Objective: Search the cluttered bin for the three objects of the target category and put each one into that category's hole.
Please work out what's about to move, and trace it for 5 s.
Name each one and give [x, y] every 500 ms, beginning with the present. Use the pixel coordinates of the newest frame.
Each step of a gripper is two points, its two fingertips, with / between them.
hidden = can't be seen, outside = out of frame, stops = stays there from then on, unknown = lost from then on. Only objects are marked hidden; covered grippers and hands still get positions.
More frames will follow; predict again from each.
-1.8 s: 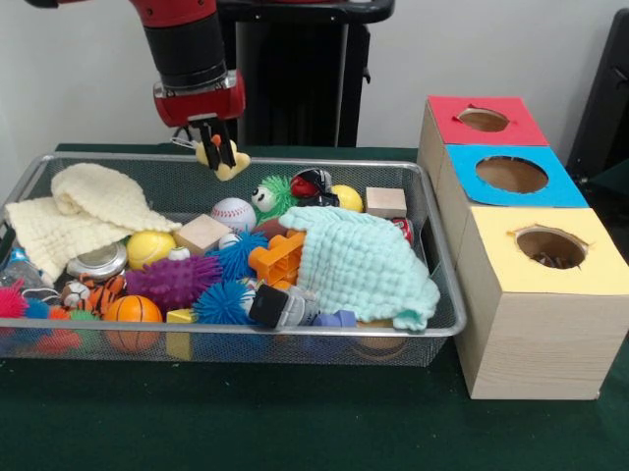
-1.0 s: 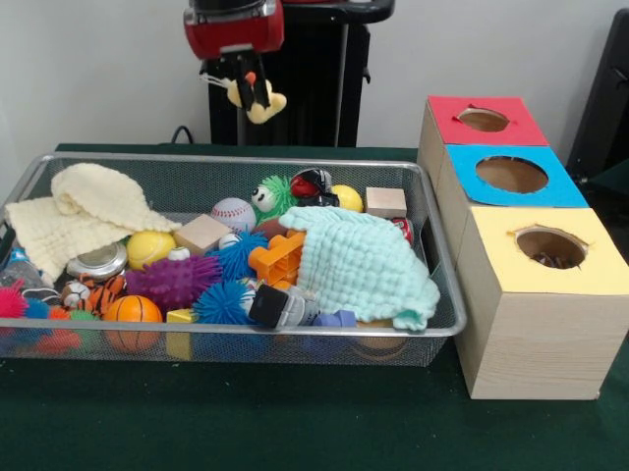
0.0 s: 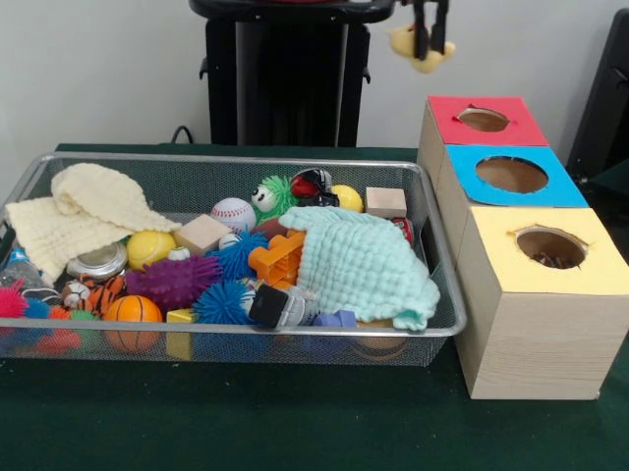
yellow plush duck: [421, 48] [445, 50] [452, 64] [440, 83] [455, 71] [457, 73] [455, 90] [460, 100] [485, 93] [481, 100] [472, 107]
gripper: [424, 60]/[424, 60] [469, 53]/[469, 53] [450, 81]/[450, 81] [435, 97]/[435, 97] [453, 84]/[453, 84] [457, 85]/[457, 85] [444, 111]/[444, 111] [458, 112]/[458, 112] [480, 106]/[480, 106] [473, 113]/[473, 113] [462, 126]/[462, 126]

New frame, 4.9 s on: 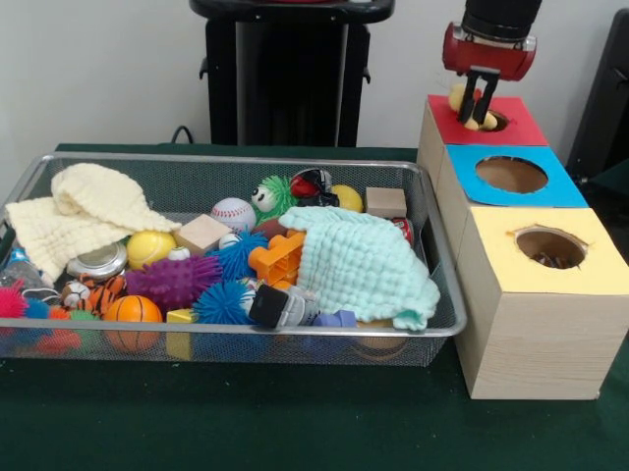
gripper: [462, 125]/[462, 125] [464, 124]/[462, 123] [482, 126]/[452, 121] [480, 126]/[453, 121] [459, 126]/[459, 126] [463, 123]/[463, 123] [470, 93]/[470, 93] [435, 73]/[435, 73] [370, 112]/[370, 112] [349, 189]/[349, 189] [363, 213]/[363, 213]

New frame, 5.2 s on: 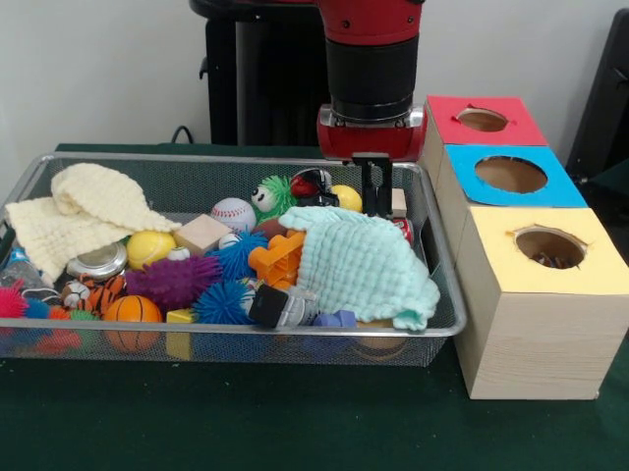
gripper: [371, 218]/[371, 218] [382, 223]/[378, 223] [400, 232]/[363, 234] [416, 244]/[379, 246] [414, 246]/[378, 249] [385, 228]/[346, 229] [379, 224]/[340, 224] [376, 234]/[339, 235] [376, 240]/[340, 241] [370, 243]/[335, 244] [349, 231]/[312, 231]

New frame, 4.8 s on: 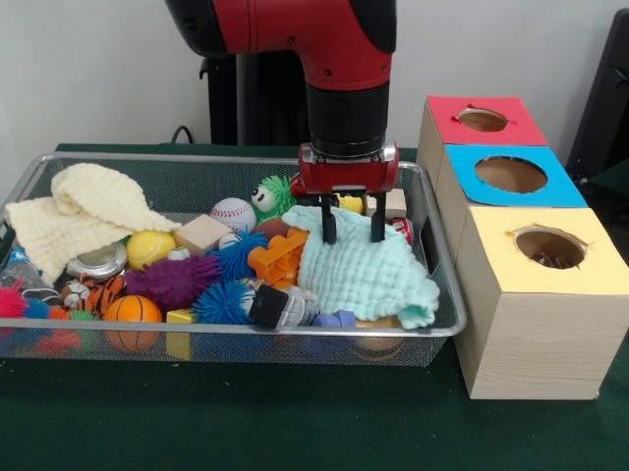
gripper: [364, 243]/[329, 244] [327, 223]/[290, 223] [296, 218]/[259, 218] [301, 222]/[264, 223] [250, 211]/[214, 213] [212, 218]/[176, 220] [202, 239]/[165, 242] [182, 244]/[144, 249] [154, 242]/[116, 246] [128, 251]/[89, 255] [122, 277]/[84, 280]

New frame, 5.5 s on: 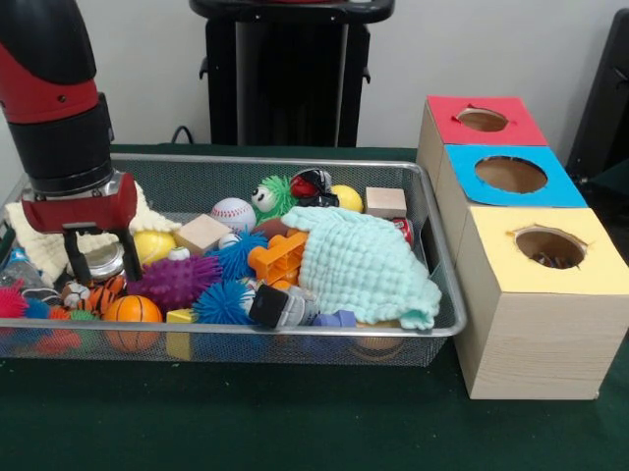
gripper: [122, 285]/[85, 288] [111, 302]/[74, 304] [104, 306]/[67, 309] [108, 306]/[70, 311] [128, 309]/[97, 314] [123, 309]/[123, 309] [130, 302]/[95, 306] [125, 300]/[88, 303] [122, 308]/[85, 311] [95, 321]/[95, 321] [95, 321]/[95, 321]

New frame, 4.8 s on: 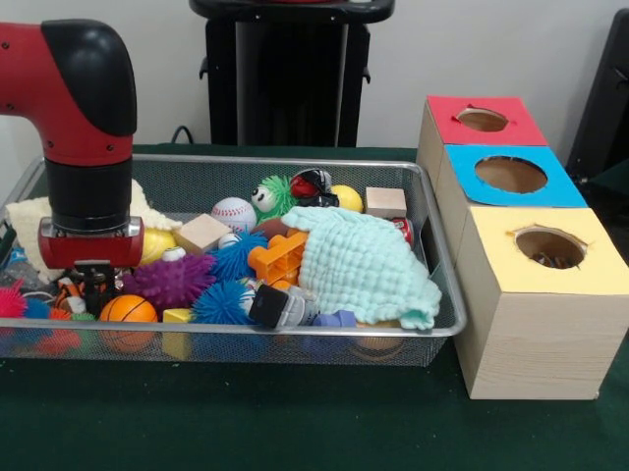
orange plush tiger: [85, 297] [86, 296] [92, 293] [100, 290] [96, 294] [96, 295] [96, 295] [96, 295] [96, 295] [98, 297] [103, 296]
small orange basketball: [128, 323] [128, 323] [130, 323] [132, 323] [134, 323] [135, 323] [135, 323] [135, 323] [135, 323] [136, 323] [141, 324]
purple spiky toy: [170, 280] [171, 280] [175, 279] [181, 278] [185, 277] [185, 277] [173, 280] stops
gripper: [95, 322]/[95, 322] [97, 312]/[97, 312] [115, 289]/[115, 289] [127, 276]/[125, 276] [141, 273]/[104, 276] [142, 275]/[106, 278] [125, 263]/[89, 265] [111, 258]/[75, 260] [118, 285]/[82, 288] [126, 294]/[89, 298] [106, 299]/[106, 299]

